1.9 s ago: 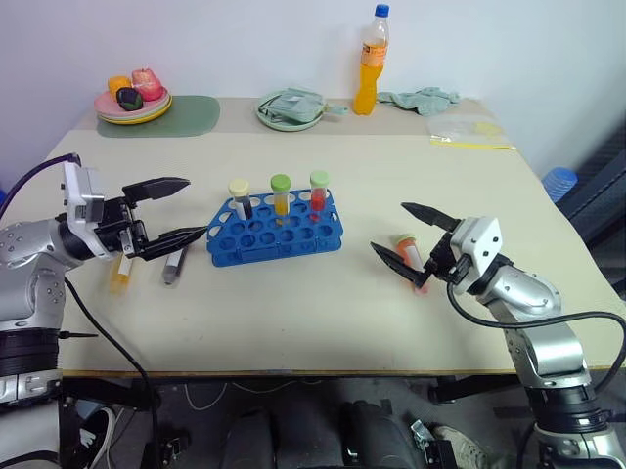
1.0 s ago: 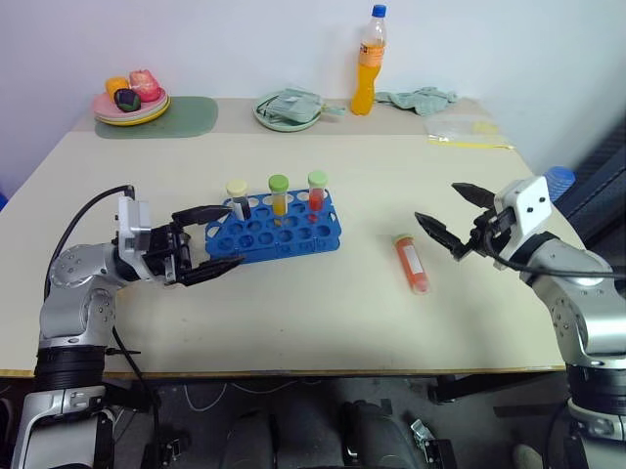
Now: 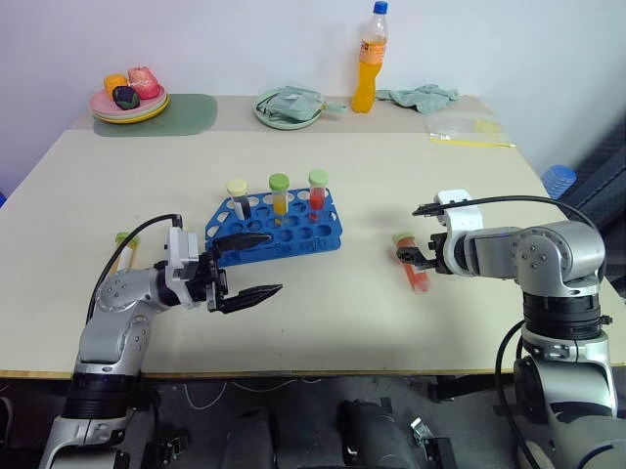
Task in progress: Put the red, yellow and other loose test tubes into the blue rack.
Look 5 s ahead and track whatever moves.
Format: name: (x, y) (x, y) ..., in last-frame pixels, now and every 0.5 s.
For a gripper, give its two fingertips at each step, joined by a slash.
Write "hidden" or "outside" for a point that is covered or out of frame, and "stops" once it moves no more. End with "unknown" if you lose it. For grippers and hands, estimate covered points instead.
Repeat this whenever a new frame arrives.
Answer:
red test tube with pale green cap: (412, 263) (414, 263) (397, 210) (350, 188) (321, 195) (312, 204) (311, 208) (316, 216) (317, 220) stops
left gripper: (271, 236)/(284, 285) (272, 241)/(287, 289) (268, 237)/(284, 287) (228, 210)/(245, 255) (214, 217)/(232, 261) (213, 213)/(235, 258) (219, 207)/(242, 253) (223, 211)/(245, 257) (192, 228)/(219, 268) (147, 239)/(174, 266) (134, 240)/(148, 254)
right gripper: (396, 254)/(402, 251) (402, 257)/(407, 253) (385, 210)/(393, 206) (338, 187)/(362, 183) (310, 194)/(330, 188) (301, 205)/(320, 198) (301, 206)/(320, 200) (298, 218)/(327, 201) (331, 230)/(367, 202) (352, 230)/(385, 191) (347, 233)/(377, 190)

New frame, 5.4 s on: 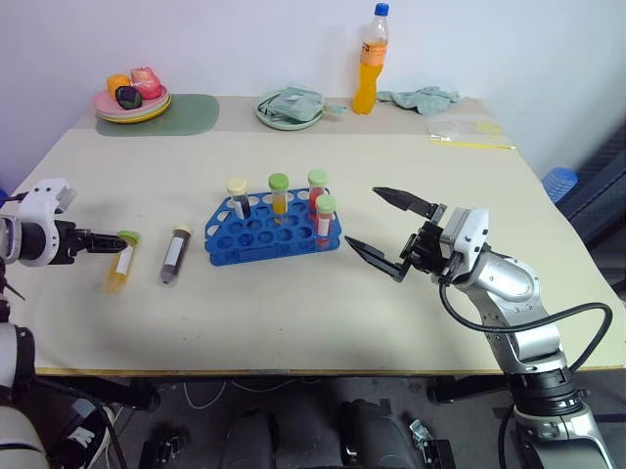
yellow test tube with green cap: (122, 262) (123, 261) (112, 236) (182, 192) (260, 182) (296, 210) (286, 216) (280, 224) (280, 230) stops
left gripper: (123, 240)/(128, 245) (129, 249)/(135, 255) (120, 235)/(124, 240) (181, 189)/(196, 198) (251, 178)/(271, 190) (291, 207)/(305, 220) (279, 215)/(297, 224) (264, 223)/(289, 237) (211, 226)/(246, 246) (155, 221)/(171, 228) (161, 235)/(171, 244)
right gripper: (343, 235)/(372, 189) (344, 232)/(374, 185) (346, 227)/(378, 181) (358, 218)/(392, 175) (375, 208)/(413, 168) (387, 201)/(430, 161) (391, 198)/(435, 157) (393, 195)/(437, 154) (389, 195)/(431, 156) (381, 199)/(421, 160) (369, 224)/(401, 177)

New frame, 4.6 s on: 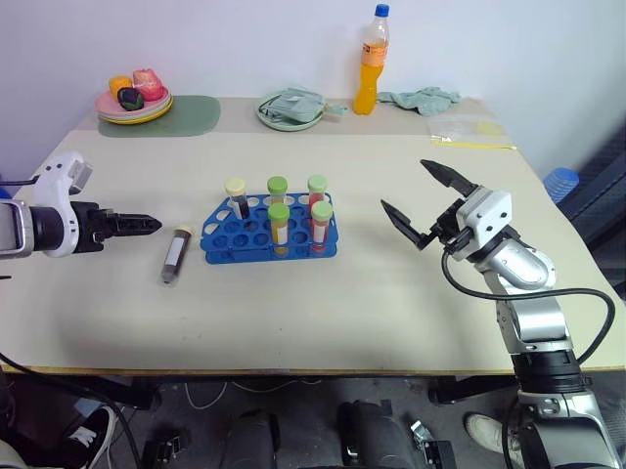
dark test tube with cream cap: (176, 255) (176, 255) (176, 255) (175, 254) (149, 234) (148, 167) (212, 185) (251, 214) (246, 221) (246, 229) (242, 231)
left gripper: (156, 220)/(162, 225) (162, 238)/(173, 249) (179, 247)/(187, 257) (183, 246)/(189, 255) (155, 227)/(161, 234) (144, 166)/(162, 172) (205, 184)/(224, 192) (244, 210)/(260, 221) (239, 220)/(257, 226) (232, 223)/(265, 235) (198, 215)/(229, 240)
right gripper: (380, 199)/(420, 160) (366, 230)/(396, 182) (353, 278)/(368, 220) (355, 293)/(367, 237) (353, 288)/(366, 234) (353, 274)/(370, 223) (355, 264)/(374, 216) (360, 257)/(381, 209) (360, 255)/(382, 208) (359, 253)/(382, 206) (356, 249)/(379, 201)

